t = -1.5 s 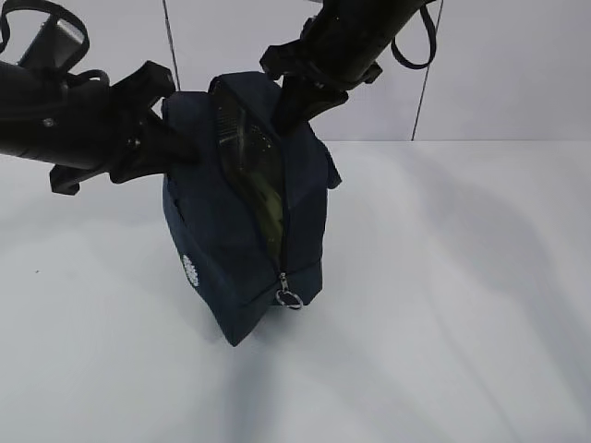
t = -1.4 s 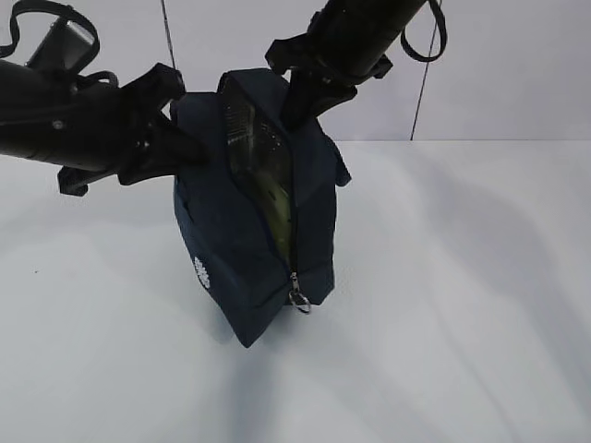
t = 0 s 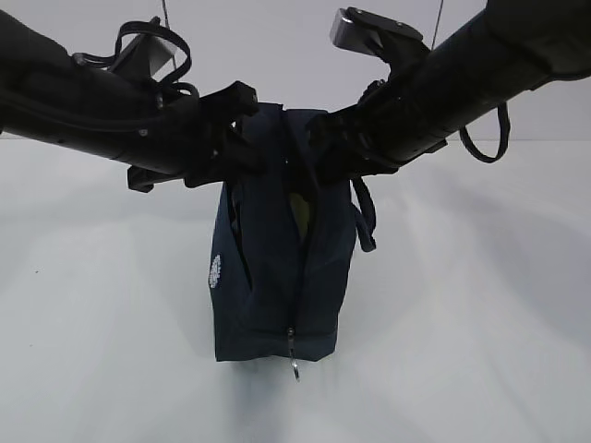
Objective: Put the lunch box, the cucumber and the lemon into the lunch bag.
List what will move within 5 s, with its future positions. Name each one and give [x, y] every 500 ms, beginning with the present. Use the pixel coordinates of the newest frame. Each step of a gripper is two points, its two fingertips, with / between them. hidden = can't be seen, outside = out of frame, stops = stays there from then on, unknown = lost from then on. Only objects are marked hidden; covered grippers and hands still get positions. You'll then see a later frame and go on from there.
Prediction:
navy lunch bag: [282, 236] [291, 235] [298, 234] [301, 233] stops
pale green lunch box: [295, 223] [302, 222] [309, 219] [312, 219] [309, 220] hidden hidden hidden hidden hidden hidden
robot's left gripper: [261, 167]/[261, 167] [267, 172]/[268, 171] [273, 173]/[273, 173] [276, 171]/[277, 170] [263, 178]/[291, 160] [248, 171]/[286, 144] [218, 155]/[255, 138] [114, 182]/[147, 170] [17, 200]/[39, 199] outside outside
robot's right gripper: [329, 171]/[331, 171] [336, 162]/[338, 162] [345, 163]/[346, 163] [348, 164]/[350, 164] [335, 169]/[363, 167] [332, 171]/[378, 167] [373, 164]/[422, 153] [471, 212]/[526, 195] [544, 281]/outside outside [525, 294]/[580, 274]

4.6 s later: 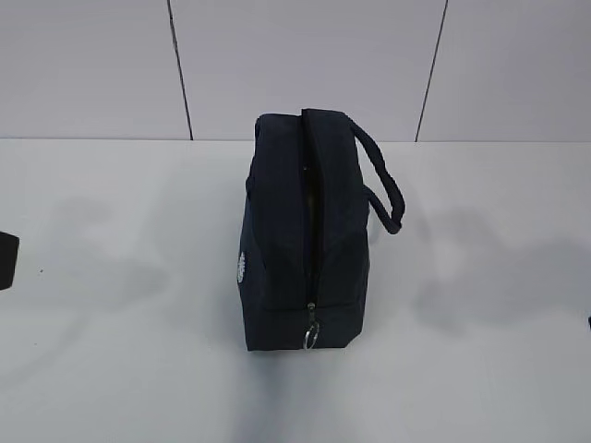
robot's left gripper: outside outside outside/[2, 216] outside/[2, 203] outside/[2, 202] outside/[2, 197] outside stops
robot's right gripper: [588, 343]/outside [514, 286]/[570, 269] [455, 267]/[512, 261] [350, 319]/[411, 304] [310, 352]/[377, 336] [293, 358]/[357, 342] [312, 319]/[375, 313] [324, 293]/[388, 288] [304, 307]/[367, 304] [286, 353]/[347, 348] [281, 347]/[339, 346]

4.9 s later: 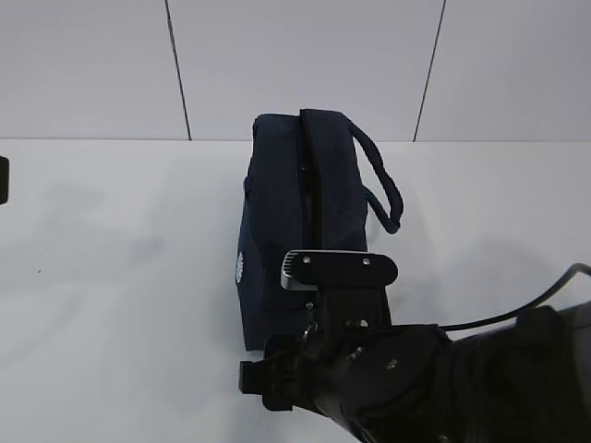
robot's right gripper: [281, 351]/[339, 349] [274, 332]/[324, 332] [277, 334]/[324, 334] [284, 335]/[330, 337] [293, 326]/[339, 329] [300, 320]/[346, 322] [295, 316]/[341, 319] [289, 320]/[334, 322] [283, 317]/[329, 320] [286, 318]/[328, 321] [286, 323]/[324, 325]

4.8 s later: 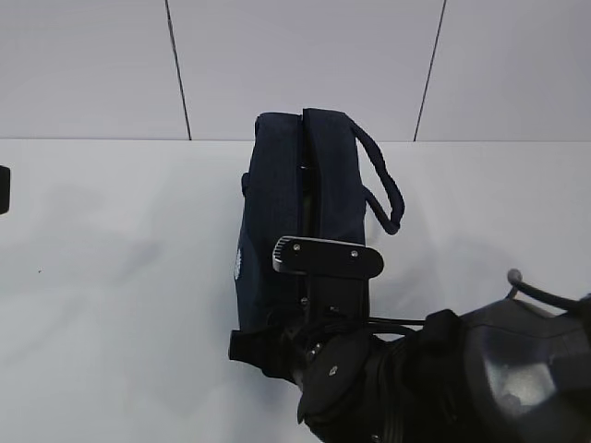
robot's right gripper: [286, 322]/[325, 325] [284, 324]/[322, 326] [285, 323]/[323, 325] [288, 320]/[326, 322] [297, 319]/[319, 321] [307, 320]/[310, 320] [308, 320]/[310, 320] [301, 329]/[303, 330] [305, 320]/[307, 320] [313, 295]/[315, 295] [315, 271]/[318, 271]

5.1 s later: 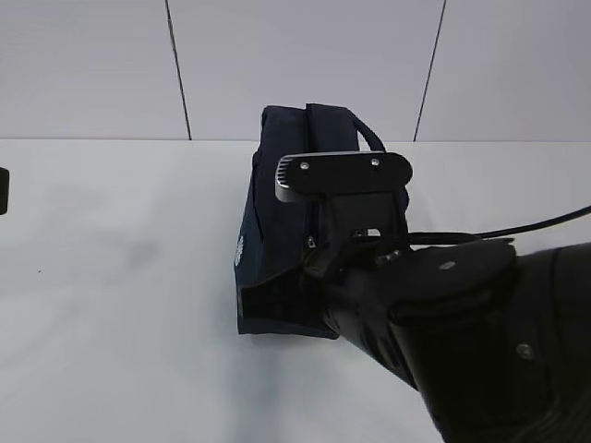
navy lunch bag: [305, 222] [295, 219] [295, 233] [297, 233] [290, 229] [286, 222] [285, 222] [284, 224] [282, 226] [280, 228] [276, 230]
robot's right gripper: [316, 266]/[318, 265] [294, 226]/[297, 225] [301, 252]/[303, 252] [318, 240]/[320, 240] [301, 229]/[303, 229] [277, 201]/[279, 201] [285, 193]/[287, 193] [285, 192]/[287, 192] [275, 182]/[278, 181] [249, 191]/[251, 190] [248, 159]/[250, 159]

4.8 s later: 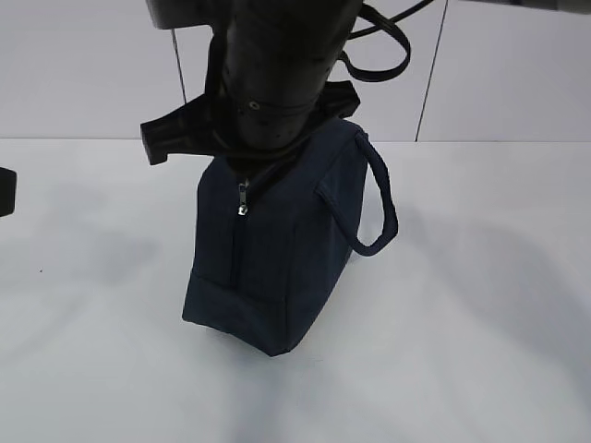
navy lunch bag: [278, 230] [273, 230] [270, 230] [269, 229] [261, 227] [260, 221] [266, 215] [267, 212] stops
robot's left gripper: outside/[3, 192] outside/[7, 183] outside/[26, 191] outside outside outside outside outside outside/[22, 212] [13, 207]/[57, 227] [70, 219]/[110, 229]
robot's right gripper: [253, 165]/[255, 164] [250, 166]/[252, 165] [221, 177]/[223, 176] [220, 169]/[222, 168] [179, 178]/[181, 177] [166, 162]/[168, 161] [176, 136]/[178, 136] [171, 127]/[173, 127] [177, 117]/[179, 116] stops

